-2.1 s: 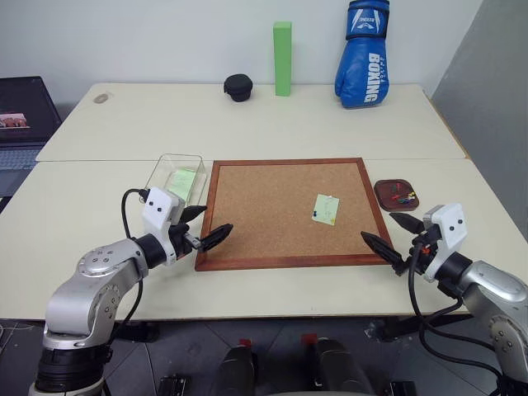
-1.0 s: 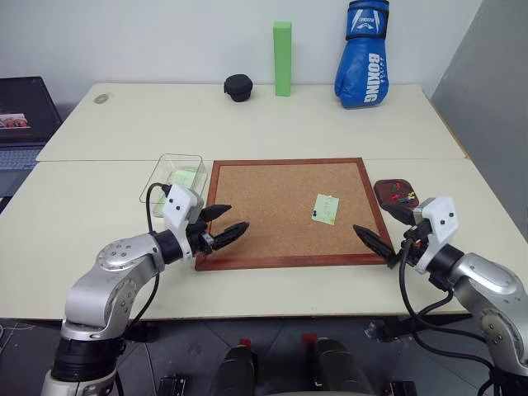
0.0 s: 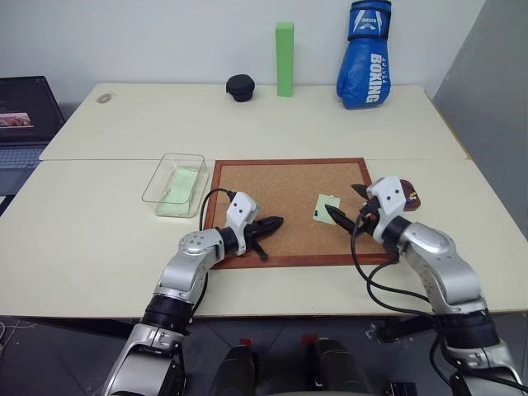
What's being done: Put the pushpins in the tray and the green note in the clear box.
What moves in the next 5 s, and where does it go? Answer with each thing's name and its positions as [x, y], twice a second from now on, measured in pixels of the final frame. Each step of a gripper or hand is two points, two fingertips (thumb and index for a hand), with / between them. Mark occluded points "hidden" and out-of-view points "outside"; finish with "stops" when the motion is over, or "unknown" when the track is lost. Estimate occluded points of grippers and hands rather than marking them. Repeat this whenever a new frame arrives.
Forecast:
white pushpin: [332, 197] [331, 196] [331, 196] hidden hidden hidden hidden hidden hidden [402, 191] [402, 191]
right gripper: [324, 205]/[351, 185] [314, 199]/[337, 183] [313, 198]/[327, 188] [325, 188]/[327, 186] [342, 171]/[345, 169] [389, 173]/[391, 172] [383, 186]/[395, 180] [372, 192]/[397, 179] [336, 208]/[362, 188] [318, 224]/[334, 207] [322, 215]/[325, 210]

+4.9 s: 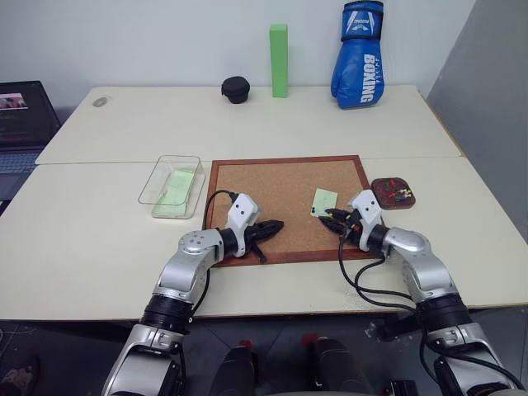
yellow pushpin: [331, 215] hidden hidden hidden hidden hidden [394, 196] stops
right gripper: [318, 217]/[325, 210] [323, 202]/[325, 199] [324, 186]/[326, 184] [391, 185]/[394, 182] [364, 192]/[376, 182] [334, 199]/[354, 183] [308, 210]/[330, 194] [306, 209]/[315, 201] [307, 206]/[310, 203] [312, 194]/[314, 191] [316, 177]/[318, 175]
human hand: outside outside outside outside outside outside [10, 165]/[25, 154] [13, 155]/[29, 140] outside outside outside

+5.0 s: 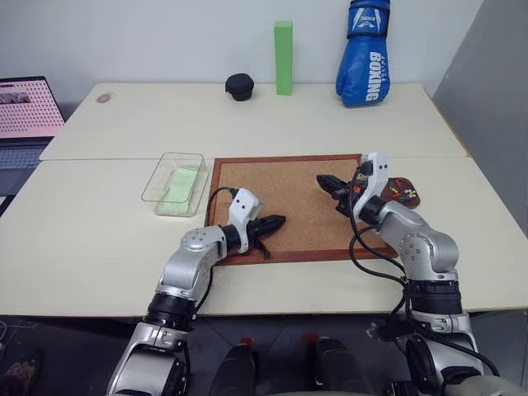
green note: hidden hidden [314, 188] [308, 196] [309, 205] [312, 200] [311, 199] [313, 202] [311, 201] [308, 202] [306, 202]
left gripper: [285, 216]/[286, 219] [292, 181]/[297, 205] [304, 182]/[306, 214] [304, 196]/[306, 219] [307, 207]/[309, 210] [313, 197]/[311, 201] [313, 199]/[312, 202] [315, 206]/[315, 208] [314, 206]/[314, 208] [311, 206]/[311, 208] [308, 206]/[308, 209]
right gripper: [316, 177]/[318, 175] [317, 181]/[318, 179] [303, 188]/[304, 185] [295, 191]/[297, 188] [294, 192]/[295, 190] [303, 183]/[304, 181] [337, 171]/[338, 169] [380, 172]/[383, 170] [381, 183]/[386, 179] [378, 184]/[387, 178] [374, 185]/[388, 177]

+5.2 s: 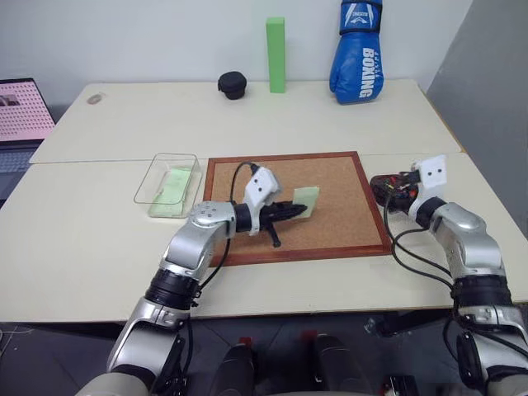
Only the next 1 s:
green note: [304, 202] [245, 188] [187, 185]
left gripper: [307, 206]/[307, 209] [243, 184]/[244, 185] [180, 171]/[182, 171]
right gripper: [373, 186]/[388, 177] [329, 190]/[355, 167] [287, 192]/[311, 163]

